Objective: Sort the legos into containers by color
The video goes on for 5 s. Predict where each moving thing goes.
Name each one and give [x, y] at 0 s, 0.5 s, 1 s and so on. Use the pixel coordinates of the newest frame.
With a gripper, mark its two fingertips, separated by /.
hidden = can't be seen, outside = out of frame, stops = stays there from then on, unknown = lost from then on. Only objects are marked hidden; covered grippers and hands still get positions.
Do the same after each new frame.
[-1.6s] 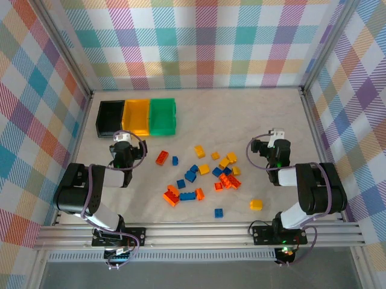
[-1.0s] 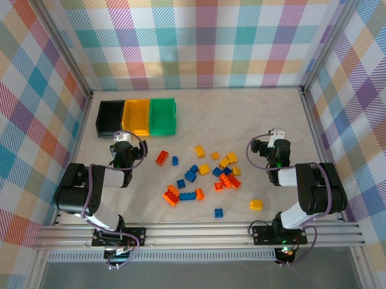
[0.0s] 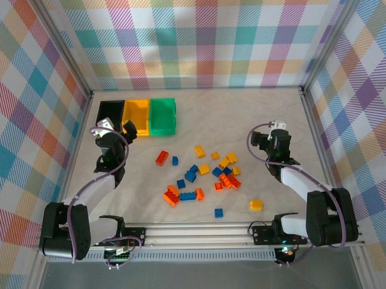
black bin: [110, 119] [110, 119] [110, 119] [110, 119] [119, 122] [149, 123] [164, 128] [165, 136] [169, 138] stops
yellow bin: [136, 117] [136, 117] [136, 117] [136, 117] [145, 119] [176, 124] [191, 129] [193, 136] [196, 138] stops
green bin: [162, 117] [162, 117] [162, 117] [162, 117] [172, 116] [203, 124] [219, 130] [220, 137] [224, 138] stops
yellow square brick: [232, 157] [232, 157] [232, 157] [232, 157] [232, 157] [232, 157] [232, 158] [236, 161] [238, 163] stops
yellow oblong brick: [200, 151] [200, 151] [200, 151] [200, 151] [200, 151] [200, 151] [199, 153] [199, 160] stops
robot's left gripper: [106, 133]/[126, 122] [115, 132]/[128, 118] [139, 111]/[153, 105] [141, 116]/[152, 115] [152, 117]/[157, 117] [190, 124]/[194, 125] [202, 131]/[206, 132] [203, 139]/[208, 139] [207, 140]/[214, 140] [203, 133]/[225, 131] [180, 149]/[201, 147]
robot's right gripper: [257, 132]/[279, 135] [260, 132]/[279, 140] [246, 131]/[263, 138] [245, 137]/[263, 143] [247, 137]/[265, 143] [250, 135]/[269, 142] [252, 137]/[270, 145] [250, 141]/[269, 148] [250, 141]/[268, 149] [246, 146]/[262, 155] [232, 161]/[247, 164]

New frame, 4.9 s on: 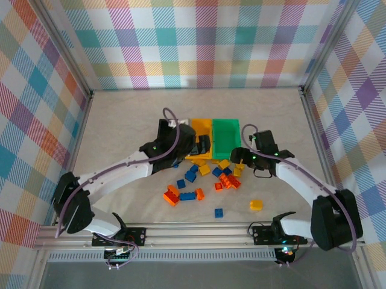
yellow square brick: [239, 164] [239, 164] [239, 164] [235, 159] [230, 153] [224, 146] stops
orange curved brick: [173, 190] [173, 190] [173, 190] [173, 190] [173, 190] [173, 190] hidden hidden hidden [163, 200] [165, 194]
orange long brick: [171, 198] [171, 198] [171, 198] [171, 198] [171, 198] [171, 198] [169, 199] [166, 202] [161, 205] [158, 208] [158, 209]
robot's left gripper: [184, 142]/[206, 140] [171, 158]/[192, 156] [168, 158]/[189, 155] [157, 158]/[176, 152] [152, 163]/[172, 156] [155, 169]/[173, 165] [162, 187]/[178, 187] [150, 192]/[168, 190] [152, 194]/[170, 194] [159, 194]/[166, 194] [162, 191]/[167, 191]
robot's right gripper: [234, 157]/[249, 161] [236, 163]/[247, 165] [238, 162]/[244, 164] [231, 140]/[237, 141] [221, 134]/[231, 134] [222, 136]/[238, 137] [226, 150]/[241, 151] stops

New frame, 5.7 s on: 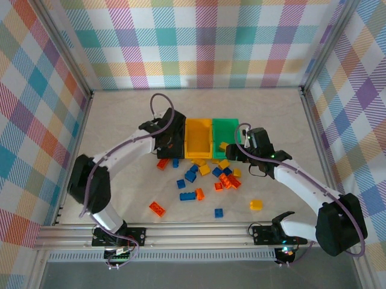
orange sloped brick: [200, 194] [200, 194] [200, 194] [200, 194] [200, 194] hidden hidden hidden hidden [171, 148] [176, 148]
robot's left gripper: [165, 136]/[169, 135] [167, 133]/[172, 132] [163, 133]/[178, 130] [160, 127]/[181, 121] [150, 162]/[169, 154] [149, 165]/[168, 157] [149, 165]/[168, 157] [148, 165]/[167, 157] [138, 165]/[157, 156] [135, 169]/[155, 160] [163, 174]/[183, 173]
robot's right gripper: [229, 151]/[244, 152] [229, 150]/[245, 151] [227, 149]/[246, 151] [215, 161]/[232, 159] [197, 193]/[210, 185] [195, 195]/[206, 188] [199, 193]/[204, 190] [196, 174]/[202, 171] [169, 142]/[175, 140] [163, 139]/[176, 135] [187, 149]/[203, 145]

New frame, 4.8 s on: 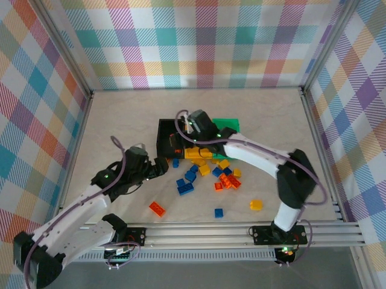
blue long brick: [186, 189] [185, 191] [186, 194] hidden hidden hidden hidden [202, 140] stops
robot's left gripper: [144, 170]/[164, 163] [173, 182]/[193, 186] [187, 189]/[203, 193] [183, 192]/[192, 195] [187, 189]/[191, 190] [197, 137]/[201, 137] [199, 137]/[208, 138] [193, 138]/[214, 137] [181, 162]/[201, 159] [181, 161]/[200, 157] [179, 160]/[199, 157]
robot's right gripper: [173, 141]/[188, 137] [203, 160]/[218, 156] [212, 158]/[228, 155] [213, 159]/[229, 157] [214, 159]/[230, 156] [219, 159]/[236, 158] [222, 162]/[239, 161] [228, 171]/[245, 172] [244, 192]/[263, 198] [249, 201]/[265, 206] [250, 202]/[260, 205]

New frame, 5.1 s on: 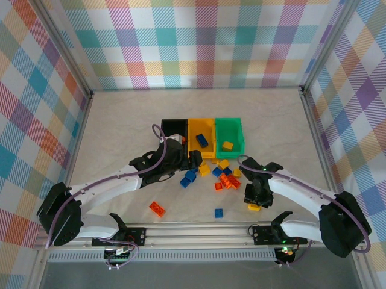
blue square brick: [185, 182] [185, 182] [185, 182] [185, 182] hidden hidden hidden hidden hidden hidden [196, 149]
yellow rounded brick: [254, 205] hidden hidden [224, 135] stops
robot's left gripper: [179, 160]/[198, 156] [174, 161]/[193, 158] [163, 168]/[183, 164] [157, 172]/[177, 166] [176, 171]/[195, 173] [178, 181]/[192, 185] [182, 182]/[191, 184] [184, 174]/[191, 176] [198, 137]/[205, 137] [196, 138]/[213, 138] [180, 163]/[201, 165]
robot's right gripper: [250, 202]/[259, 204] [235, 175]/[244, 177] [220, 130]/[228, 131] [218, 125]/[232, 127] [221, 137]/[235, 140] [226, 145]/[240, 148] [227, 146]/[242, 149] [229, 149]/[244, 153] [232, 152]/[246, 156] [232, 152]/[247, 156] [230, 156]/[244, 160]

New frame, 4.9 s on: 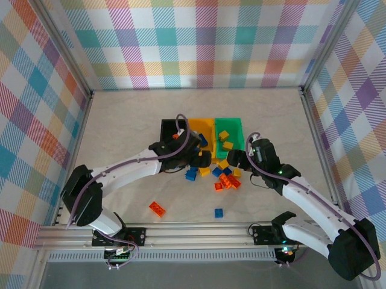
blue square brick: [191, 175] hidden hidden hidden hidden hidden hidden [201, 138] stops
robot's left gripper: [185, 156]/[206, 158] [174, 172]/[195, 175] [176, 173]/[196, 178] [183, 172]/[193, 175] [190, 161]/[199, 163] [199, 136]/[208, 136] [197, 135]/[218, 135] [180, 159]/[201, 159] [163, 170]/[183, 168] [159, 169]/[179, 167] [149, 170]/[170, 166]
robot's right gripper: [230, 155]/[244, 158] [230, 157]/[244, 161] [230, 157]/[244, 161] [230, 156]/[245, 160] [231, 156]/[245, 160] [232, 158]/[246, 162] [231, 163]/[245, 166] [217, 187]/[230, 186] [209, 188]/[223, 185] [212, 187]/[219, 185] [182, 161]/[188, 159]

